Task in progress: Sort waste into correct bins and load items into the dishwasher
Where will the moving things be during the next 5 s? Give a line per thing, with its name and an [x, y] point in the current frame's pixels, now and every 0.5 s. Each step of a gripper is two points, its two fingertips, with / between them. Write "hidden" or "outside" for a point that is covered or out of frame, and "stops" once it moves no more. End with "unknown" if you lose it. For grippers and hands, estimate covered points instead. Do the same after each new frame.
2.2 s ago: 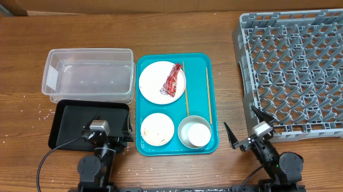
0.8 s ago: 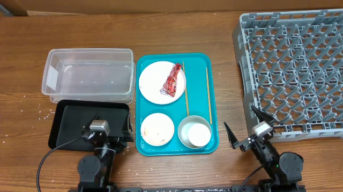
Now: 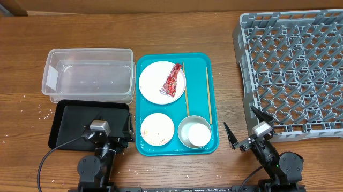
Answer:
white cup: [199, 135] [199, 135] [199, 135] [199, 135] [198, 127] [196, 115] [194, 102] [202, 97] [212, 93] [222, 89] [264, 102]
robot's left gripper: [102, 113]/[129, 114] [107, 107]/[133, 113] [116, 96]/[141, 94] [141, 107]/[164, 105] [182, 121]/[197, 127] [187, 125]/[187, 125] [179, 97]/[179, 97] [182, 97]/[182, 97] [182, 97]/[182, 97] [178, 97]/[184, 97] [173, 98]/[184, 98]
robot's right gripper: [225, 122]/[250, 106] [228, 124]/[252, 109] [235, 111]/[262, 104] [231, 111]/[256, 104] [228, 109]/[251, 110] [227, 108]/[249, 110] [212, 106]/[225, 98] [192, 113]/[198, 101] [191, 112]/[196, 100] [222, 97]/[232, 94] [270, 101]/[287, 111]

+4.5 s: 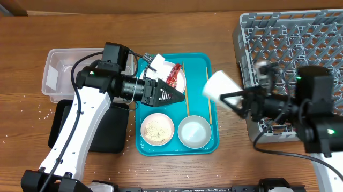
white cup: [222, 89] [264, 102] [287, 109] [284, 108] [283, 107] [283, 106] [284, 106] hidden hidden hidden hidden
red wrapper: [171, 80] [171, 80] [171, 80] [171, 80] [171, 80] [171, 80] [171, 80] [171, 80] [171, 80] [172, 81] [151, 74]
robot's left gripper: [178, 97]/[184, 97] [173, 98]/[184, 98] [170, 100]/[183, 100] [168, 102]/[182, 101] [164, 104]/[180, 104] [164, 109]/[181, 110] [163, 109]/[181, 110] [146, 99]/[168, 98] [160, 80]/[180, 81] [168, 81]/[178, 83] [158, 73]/[158, 73]
robot's right gripper: [222, 97]/[232, 94] [270, 101]/[287, 111] [286, 101]/[301, 113] [278, 99]/[298, 116] [267, 92]/[281, 102] [277, 106]/[277, 106] [291, 100]/[292, 102] [256, 83]/[270, 91] [231, 92]/[247, 96] stops

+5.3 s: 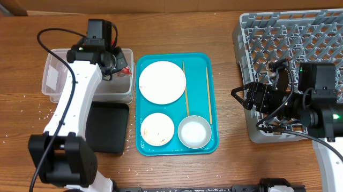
red wrapper: [120, 60] hidden [125, 78] stops
crumpled white napkin: [156, 80] [156, 80] hidden [111, 83] stops
pale pink bowl: [157, 129] [157, 129] [157, 129] [157, 129] [157, 129] [157, 129] [151, 126] [114, 116] [107, 113] [106, 110] [107, 110]
rice leftovers: [157, 131] [157, 131] [157, 131] [157, 131] [157, 131] [157, 131] [151, 127] [110, 119] [100, 130] stops
robot's left gripper: [114, 66]/[118, 64] [144, 65]/[163, 67] [153, 84]/[153, 84] [110, 78]/[119, 76] [153, 108]/[168, 107] [167, 127]/[174, 126] [166, 126]/[166, 126] [123, 110]/[123, 110] [104, 106]/[104, 106] stops
robot's right gripper: [232, 93]/[247, 97] [232, 93]/[247, 97] [232, 94]/[247, 97] [231, 94]/[248, 98] [232, 95]/[250, 100] [232, 96]/[250, 101] [232, 97]/[250, 102] stops

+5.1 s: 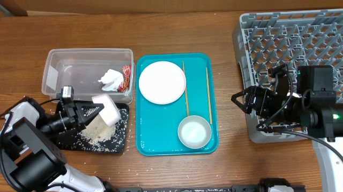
pale pink bowl: [107, 110] [116, 114] [136, 122] [154, 129] stops
robot's left gripper: [103, 106]/[103, 106] [109, 105]/[109, 105] [158, 117]/[158, 117] [158, 129]/[173, 130] [142, 97]/[174, 102] [142, 102]/[175, 107] [117, 75]/[149, 79] [95, 108]/[127, 112] [106, 112]/[135, 116] stops
robot's right gripper: [232, 99]/[250, 104] [232, 98]/[251, 103] [232, 98]/[250, 103] [232, 97]/[251, 103] [241, 90]/[267, 96] [242, 90]/[268, 96] [242, 90]/[268, 96] [242, 90]/[268, 96] [242, 90]/[268, 96] [242, 90]/[268, 96] [211, 103]/[230, 104]

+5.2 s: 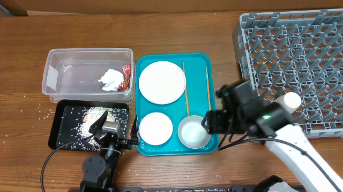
light grey bowl: [194, 132] [194, 132] [207, 119] [241, 99] [274, 79] [287, 73] [292, 66] [295, 60] [285, 74] [297, 66] [286, 72]
robot's right gripper: [203, 126]/[218, 126] [210, 132]/[214, 132] [229, 118]/[229, 118] [294, 61]/[294, 61] [299, 69]/[299, 69] [297, 82]/[297, 82] [306, 70]/[306, 70] [305, 69]/[305, 69] [296, 81]/[296, 81] [306, 75]/[306, 75] [294, 80]/[294, 80]

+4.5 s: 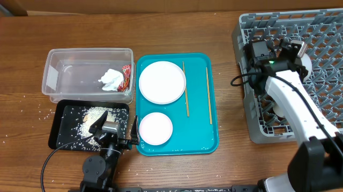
light grey bowl: [297, 66] [286, 72] [274, 77] [265, 84] [263, 85] [263, 85] [263, 85] [263, 85] [263, 85] [263, 85] hidden
wooden chopstick: [208, 95] [208, 95] [208, 95] [208, 95] [208, 95] [208, 97] [230, 46] [252, 30] [277, 37] [294, 48] [277, 59]
robot's right gripper: [306, 75]/[306, 75] [294, 80]/[294, 80] [276, 88]/[285, 88] [230, 90]/[247, 92] [201, 104]/[209, 104] [207, 107]/[209, 107] [223, 67]/[223, 67] [258, 42]/[258, 42] [279, 50]/[279, 50] [294, 58]/[295, 58] [242, 63]/[265, 59]

